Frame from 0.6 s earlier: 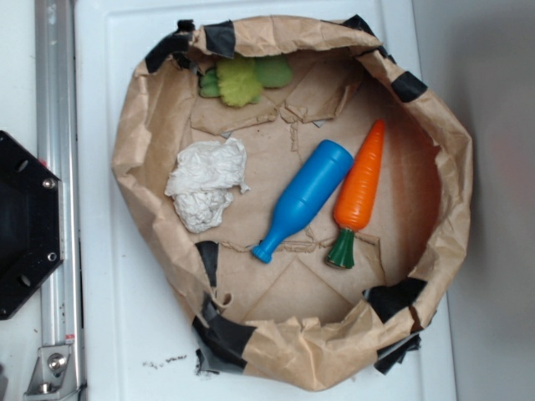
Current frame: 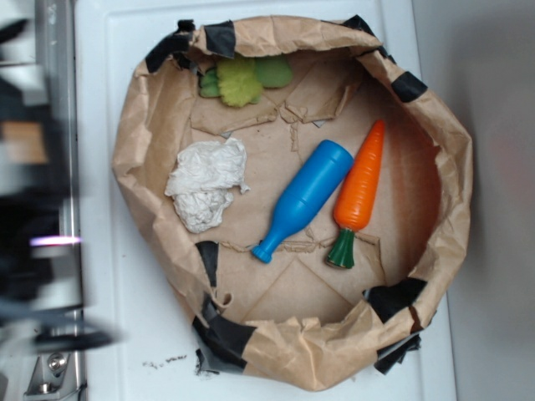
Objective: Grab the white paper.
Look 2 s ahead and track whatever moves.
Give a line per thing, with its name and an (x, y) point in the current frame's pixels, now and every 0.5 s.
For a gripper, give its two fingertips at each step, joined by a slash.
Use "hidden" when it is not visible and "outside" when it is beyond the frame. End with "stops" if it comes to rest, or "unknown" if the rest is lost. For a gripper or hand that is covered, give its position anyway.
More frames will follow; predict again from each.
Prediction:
black robot gripper: outside (163, 136)/(159, 218) (205, 140)/(201, 209) (203, 161)/(201, 195) (236, 139)/(234, 174)

